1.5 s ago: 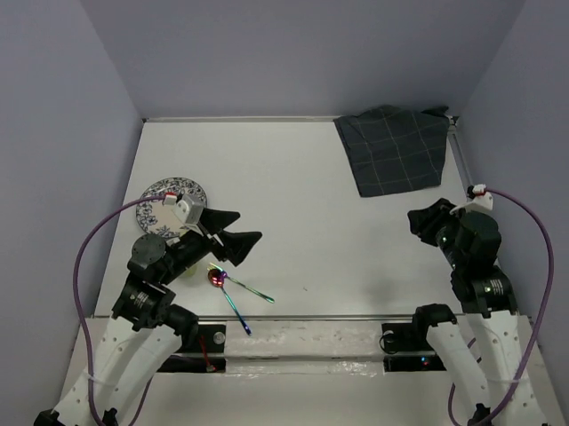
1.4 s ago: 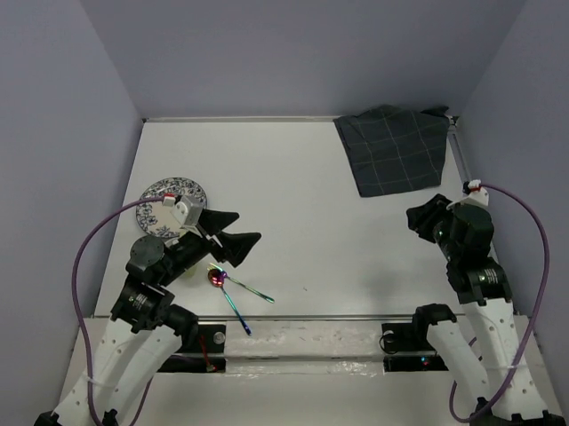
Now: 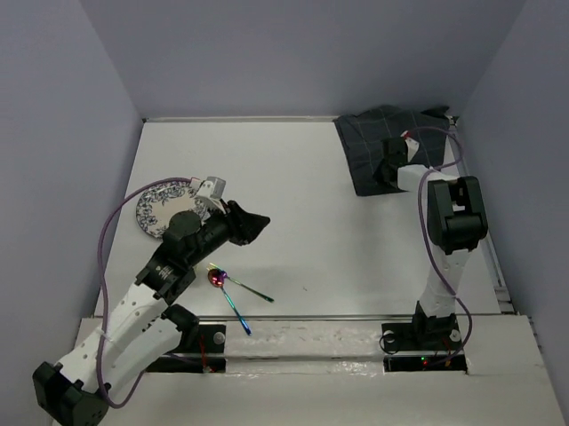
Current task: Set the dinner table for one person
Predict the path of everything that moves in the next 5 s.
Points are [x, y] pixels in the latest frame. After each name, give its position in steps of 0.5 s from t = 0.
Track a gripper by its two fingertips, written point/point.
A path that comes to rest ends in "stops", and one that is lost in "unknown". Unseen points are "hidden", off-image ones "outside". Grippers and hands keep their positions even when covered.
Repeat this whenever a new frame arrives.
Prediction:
dark checked cloth placemat: [393, 151] [387, 154] [380, 157] [379, 158] [379, 158] [351, 175] [317, 195] [317, 197] [333, 185] [322, 216] [316, 212]
robot's left gripper: [262, 216]/[269, 218] [270, 229]/[284, 229] [302, 207]/[316, 206] [319, 199]/[334, 199] [320, 194]/[326, 194] [304, 181]/[304, 181] [293, 159]/[293, 159] [286, 170]/[286, 170] [258, 162]/[258, 162] [254, 195]/[254, 195] [252, 204]/[252, 204]
robot's right gripper: [378, 180]/[378, 180] [319, 203]/[319, 203] [376, 188]/[383, 193] [389, 194]/[396, 198] [383, 202]/[390, 206] [375, 208]/[390, 216] [377, 203]/[395, 216] [356, 186]/[361, 191] [387, 143]/[387, 143] [374, 187]/[394, 195] [366, 220]/[374, 223]

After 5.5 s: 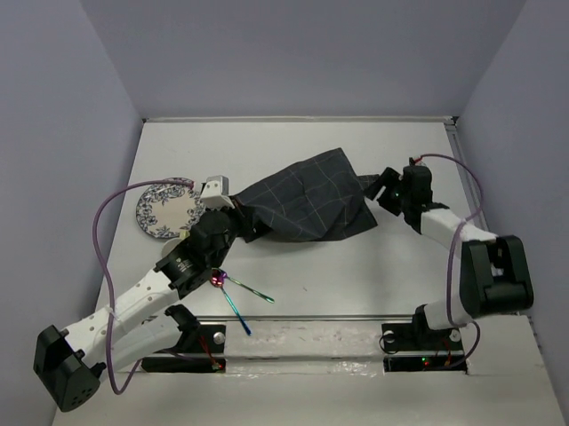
dark checked cloth placemat: [309, 200] [308, 200] [307, 200] [307, 201] [315, 206] [317, 198] [312, 142] [309, 156] [307, 193] [305, 204] [306, 205]
robot's left gripper: [252, 206]/[252, 206] [254, 205]/[254, 205] [253, 207]/[253, 207] [251, 208]/[251, 208] [236, 176]/[236, 176] [230, 119]/[230, 119] [214, 62]/[214, 62] [229, 174]/[229, 174] [232, 227]/[232, 227] [224, 237]/[229, 235] [219, 214]/[239, 206]
robot's right gripper: [363, 193]/[377, 202] [370, 229]/[381, 236] [368, 225]/[370, 226] [374, 224]/[374, 224] [416, 176]/[416, 176] [413, 129]/[413, 129] [420, 66]/[420, 66] [393, 166]/[393, 166] [377, 233]/[377, 233] [377, 246]/[377, 246] [372, 219]/[387, 228]

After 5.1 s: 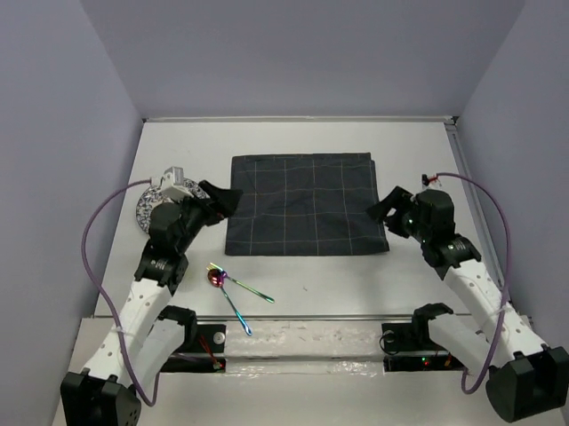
pale green mug: [171, 261] [171, 261] [171, 261] [179, 264] [189, 259] [291, 170] [355, 153] [362, 165] stops
robot's left gripper: [220, 197]/[240, 190] [146, 169]/[180, 171] [132, 205]/[167, 196] [141, 217]/[174, 208] [138, 218]/[170, 207] [141, 217]/[173, 206] [152, 214]/[184, 204] [155, 213]/[187, 203] [171, 211]/[203, 202] [154, 222]/[176, 202] [160, 247]/[169, 224]
robot's right gripper: [365, 209]/[381, 217] [233, 215]/[253, 209] [179, 250]/[198, 239] [186, 250]/[189, 249] [200, 244]/[200, 244] [321, 153]/[322, 154] [374, 146]/[375, 147] [375, 158]/[376, 159] [370, 149]/[382, 152] [364, 141]/[377, 145] [312, 204]/[323, 203]

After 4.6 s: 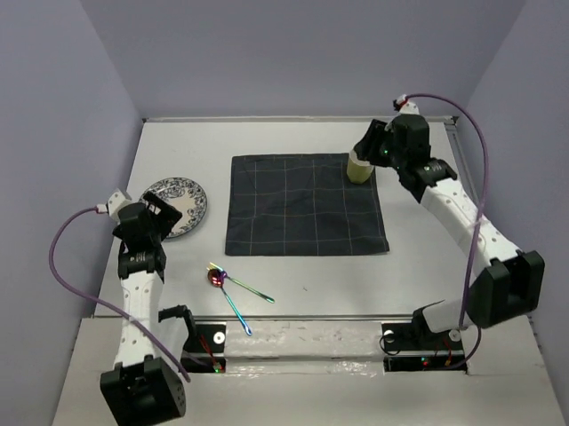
blue floral plate: [172, 208] [172, 206] [173, 203] [182, 194] [208, 187] [249, 198] [282, 213] [298, 214] [297, 208] [297, 202] [298, 203]
robot's left gripper: [152, 229]/[172, 207] [160, 245]/[169, 223] [164, 232]/[165, 230] [164, 222]/[164, 222] [184, 203]/[184, 203] [224, 217]/[224, 217] [221, 222]/[233, 214] [215, 205]/[240, 207] [219, 210]/[244, 213] stops
robot's right gripper: [353, 148]/[366, 150] [310, 204]/[321, 203] [312, 196]/[324, 194] [304, 198]/[324, 195] [276, 196]/[295, 196] [277, 195]/[289, 196] [306, 218]/[306, 218] [326, 210]/[326, 210] [320, 202]/[320, 203] [313, 201]/[323, 211] [317, 208]/[336, 220]

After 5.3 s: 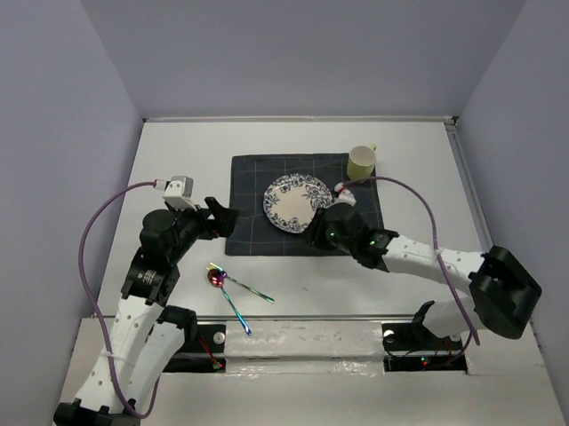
iridescent spoon: [229, 301] [229, 301] [228, 301] [229, 299] [296, 211] [341, 200] [342, 203] stops
robot's left gripper: [211, 209]/[237, 210] [189, 205]/[218, 200] [153, 212]/[180, 194] [149, 214]/[175, 194] [157, 210]/[186, 194] [165, 208]/[195, 194] [168, 208]/[197, 195] [169, 207]/[198, 195] [167, 206]/[197, 194] [160, 207]/[190, 193] [160, 207]/[190, 193]
robot's right gripper: [301, 235]/[307, 236] [227, 282]/[235, 277] [223, 299]/[227, 296] [226, 293]/[226, 293] [295, 207]/[295, 207] [342, 189]/[342, 189] [343, 198]/[343, 198] [340, 199]/[346, 200] [291, 203]/[301, 201] [230, 282]/[238, 273] [230, 284]/[236, 278]

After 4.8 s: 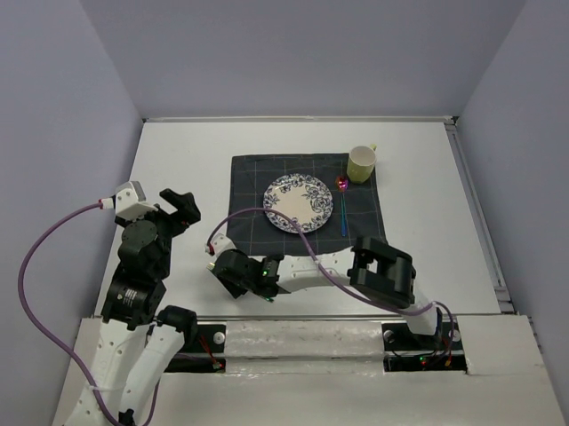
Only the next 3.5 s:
iridescent fork: [240, 283] [237, 279] [247, 227] [252, 205] stops
robot's left gripper: [160, 207]/[190, 193] [160, 207]/[190, 193] [160, 207]/[189, 193] [161, 207]/[190, 193] [161, 207]/[190, 193] [161, 207]/[190, 193] [176, 203]/[206, 195] [206, 197]/[233, 204]
robot's right gripper: [229, 285]/[237, 276] [230, 277]/[230, 277] [244, 197]/[244, 197] [251, 196]/[251, 196] [253, 202]/[253, 202] [242, 196]/[259, 197] [254, 187]/[284, 183] [342, 212]/[365, 204]

